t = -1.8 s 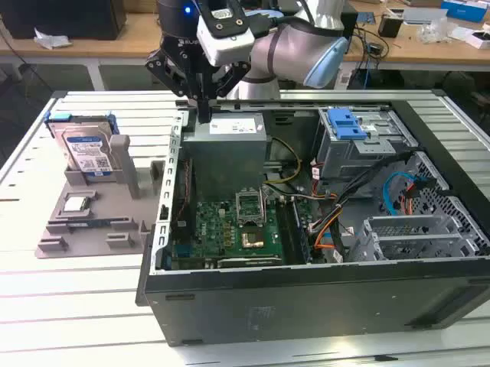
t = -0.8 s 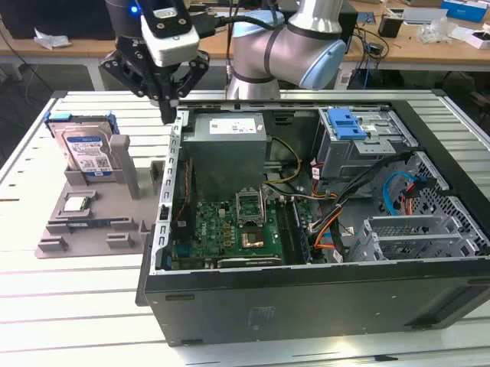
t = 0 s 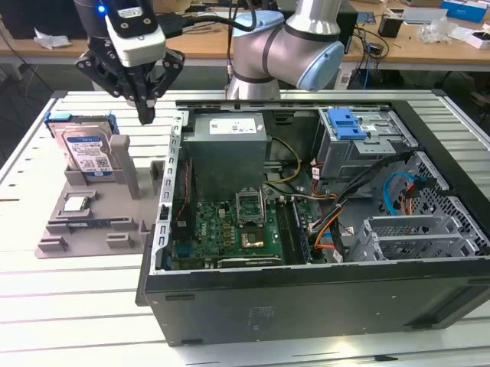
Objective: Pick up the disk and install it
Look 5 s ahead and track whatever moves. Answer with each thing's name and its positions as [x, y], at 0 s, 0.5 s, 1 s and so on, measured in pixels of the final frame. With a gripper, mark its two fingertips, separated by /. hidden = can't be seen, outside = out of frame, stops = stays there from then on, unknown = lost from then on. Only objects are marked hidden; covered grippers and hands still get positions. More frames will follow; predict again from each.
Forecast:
gripper: [154, 121]/[153, 121] [139, 121]/[138, 121] [127, 121]/[126, 121] [113, 121]/[112, 121] [99, 122]/[99, 122] [89, 122]/[88, 122] [76, 122]/[76, 122] [67, 122]/[66, 122] [59, 122]/[59, 122] [52, 122]/[51, 122] [43, 122]/[43, 122]

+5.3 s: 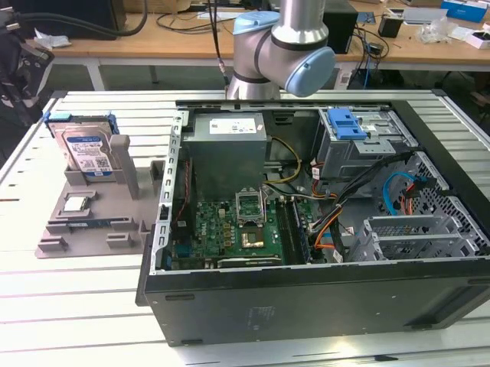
gripper: [35, 122]/[35, 122] [27, 119]/[27, 119] [24, 113]/[23, 113] [30, 105]/[30, 105] stops

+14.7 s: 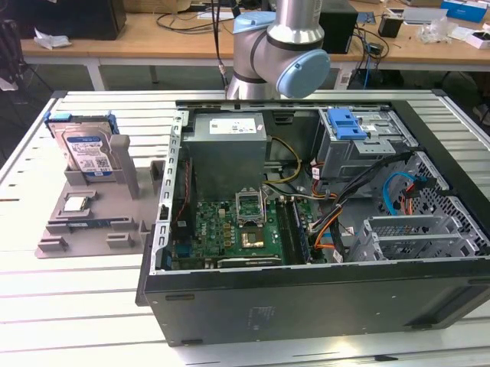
gripper: [24, 103]/[24, 103] [23, 103]/[23, 103] [24, 103]/[24, 104] [24, 104]/[24, 104] [27, 99]/[21, 109] [29, 94]/[18, 111] [34, 91]/[24, 108] [48, 91]/[38, 107] [53, 98]/[46, 113] [59, 103]/[53, 119] [65, 108]/[59, 124]

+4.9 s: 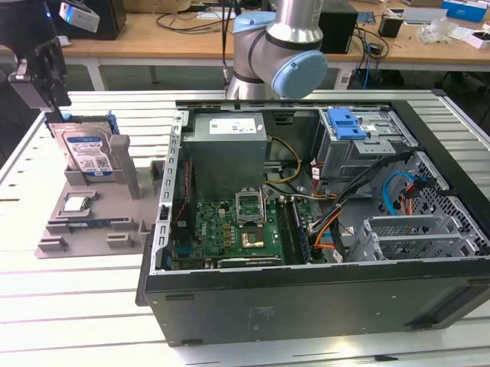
gripper: [64, 106]/[57, 122] [68, 112]/[62, 128] [71, 118]/[66, 134] [74, 124]/[69, 140] [77, 126]/[72, 141] [77, 126]/[72, 142] [77, 129]/[73, 144] [77, 129]/[73, 144] [77, 132]/[74, 142] stops

